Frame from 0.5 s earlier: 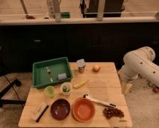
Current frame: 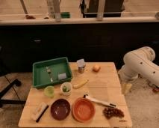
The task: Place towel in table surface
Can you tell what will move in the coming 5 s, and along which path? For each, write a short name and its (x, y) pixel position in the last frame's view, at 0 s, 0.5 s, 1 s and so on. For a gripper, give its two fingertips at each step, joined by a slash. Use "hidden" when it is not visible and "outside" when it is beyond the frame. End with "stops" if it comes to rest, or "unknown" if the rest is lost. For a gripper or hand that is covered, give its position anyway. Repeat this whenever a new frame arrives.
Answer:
robot's right gripper: (123, 93)/(118, 75) (123, 93)/(118, 75) (123, 93)/(118, 75) (118, 93)/(113, 75) (112, 94)/(107, 75) (104, 94)/(99, 76) (93, 95)/(88, 77) (90, 94)/(85, 76) (95, 86)/(90, 69) (94, 83)/(89, 66) (91, 81)/(86, 64)

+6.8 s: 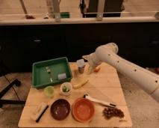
small blue-gray towel: (81, 64) (81, 64) (81, 64) (81, 64) (81, 64) (81, 64) (81, 64) (82, 65) (84, 67) (85, 69) (87, 71)
robot's right gripper: (88, 73)/(83, 58) (90, 70)/(85, 56) (87, 70)/(82, 56) (85, 70)/(80, 56) (84, 70)/(80, 57) (83, 66)/(81, 62) (83, 64)/(82, 63) (83, 63)/(83, 62) (85, 62)/(85, 61) (87, 61)/(87, 61) (88, 62)/(88, 61)

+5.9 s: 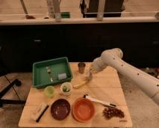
small blue-gray towel: (89, 75) (90, 77) (91, 78) (91, 80) (92, 81) (92, 81) (93, 81) (95, 81) (97, 82) (98, 83) (98, 83)
robot's right gripper: (90, 70)/(90, 69) (91, 74)/(91, 73) (92, 76)/(91, 75) (92, 78)/(92, 77) (93, 79)/(93, 79) (94, 81)/(93, 80) (94, 81)/(94, 80) (98, 82)/(97, 81) (100, 82)/(99, 81) stops

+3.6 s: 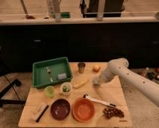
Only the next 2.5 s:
small blue-gray towel: (96, 81) (97, 82) (98, 83) stops
robot's right gripper: (98, 82)/(98, 81) (100, 82)/(100, 81) (100, 82)/(100, 81) (100, 82)/(100, 81) (100, 82)/(100, 81) (101, 85)/(99, 76)

